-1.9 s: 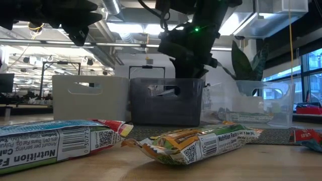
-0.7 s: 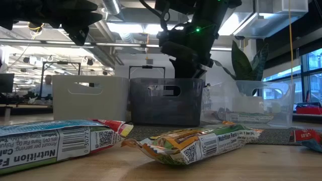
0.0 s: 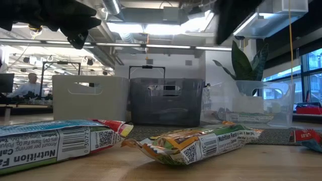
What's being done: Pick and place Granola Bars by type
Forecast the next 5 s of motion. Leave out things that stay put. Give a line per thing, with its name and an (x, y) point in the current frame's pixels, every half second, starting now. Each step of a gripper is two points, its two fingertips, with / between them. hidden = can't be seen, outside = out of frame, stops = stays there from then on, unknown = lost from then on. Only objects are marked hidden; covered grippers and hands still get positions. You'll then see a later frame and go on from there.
robot's left gripper: (101, 23)/(96, 15) (100, 24)/(96, 17) (101, 25)/(97, 17) (101, 25)/(97, 17) (101, 25)/(97, 17) (101, 24)/(97, 17) (101, 24)/(97, 17) (101, 24)/(97, 16) (104, 28)/(97, 13) (104, 31)/(96, 10) (110, 3)/outside
robot's right gripper: (224, 39)/(218, 45) outside/(307, 24) outside/(318, 26) outside outside outside outside outside outside outside outside

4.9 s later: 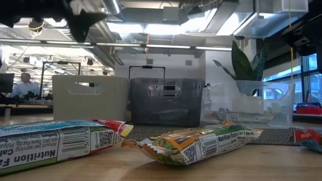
blue granola bar: hidden hidden hidden hidden hidden hidden hidden hidden hidden (71, 16) (156, 5)
robot's left gripper: (108, 14)/outside (108, 9)/outside outside outside outside outside outside outside outside (92, 16)/(93, 8) outside
robot's right gripper: outside outside/(320, 68) outside/(320, 66) outside/(319, 63) outside/(318, 61) outside/(303, 57) outside/(315, 57) outside/(313, 51) outside/(298, 27) outside outside

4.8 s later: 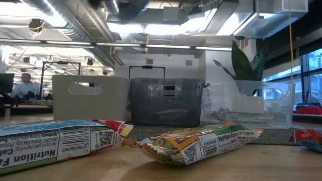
blue granola bar: (132, 5) (191, 6) (193, 6) (195, 5) (196, 5) (196, 6) (194, 6) (193, 5) (190, 4) (184, 25) (183, 59)
robot's left gripper: outside outside outside outside outside outside (203, 1)/outside (190, 21)/(198, 18) (173, 24)/(178, 19) (133, 24)/(123, 9) (110, 8)/outside
robot's right gripper: outside outside outside outside outside outside outside outside outside (178, 21)/(178, 29) (180, 61)/(182, 66)

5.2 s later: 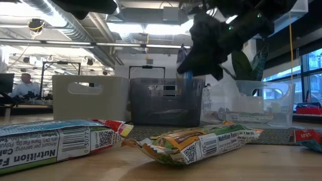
blue granola bar: (184, 73) (183, 79) (182, 84) (177, 93) (169, 109) stops
orange and blue granola bar: hidden hidden hidden hidden hidden hidden hidden hidden hidden (87, 35) (164, 23)
robot's left gripper: (111, 9)/outside (104, 7)/outside (72, 58)/(38, 45) outside outside outside outside outside outside (119, 35)/(114, 32) (178, 17)/(183, 12)
robot's right gripper: (178, 72)/(180, 77) (178, 83)/(180, 88) (177, 83)/(182, 89) (174, 78)/(180, 88) (170, 70)/(175, 81) (171, 68)/(175, 81) (174, 58)/(174, 72) outside/(187, 12) outside/(197, 14) outside/(196, 2) outside/(195, 0)

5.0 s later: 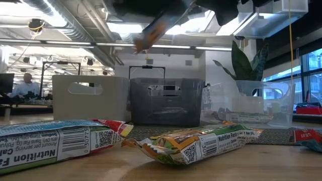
orange and blue granola bar: (164, 23) (185, 5) (186, 4) (186, 3) (185, 4) (185, 6) (213, 41) (232, 69) (239, 86) (241, 93) (242, 100)
robot's left gripper: (178, 17)/(183, 12) outside outside outside outside (183, 21)/(194, 10) (167, 41)/(175, 36) stops
robot's right gripper: outside/(195, 0) outside outside outside outside outside (211, 25)/(211, 33) (230, 67)/(233, 72) (234, 90)/(237, 92) (233, 90)/(238, 93) (231, 89)/(235, 92)

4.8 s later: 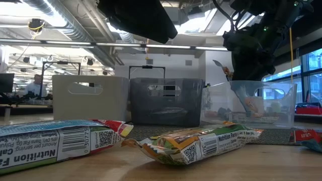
orange and blue granola bar: (241, 94) (243, 109) stops
blue, green and red granola bar: (54, 143) (54, 143) (54, 143) (54, 143) (54, 143) (54, 143) (54, 143) (51, 141) (47, 138) (55, 120) (81, 82)
robot's left gripper: (167, 41)/(174, 37) (167, 42)/(174, 37) (167, 43)/(174, 37) (169, 43)/(174, 35) (161, 48)/(158, 22) (128, 49)/(118, 5) (84, 90)/(69, 70) (49, 149)/(25, 166) (40, 153)/(16, 170) (39, 155)/(28, 163) (81, 77)/(77, 73)
robot's right gripper: (231, 90)/(236, 92) (230, 89)/(235, 91) (228, 87)/(232, 89) (211, 27)/(210, 32) (245, 20)/(239, 27) (244, 22)/(238, 29) (243, 22)/(237, 29) (243, 27)/(238, 33) stops

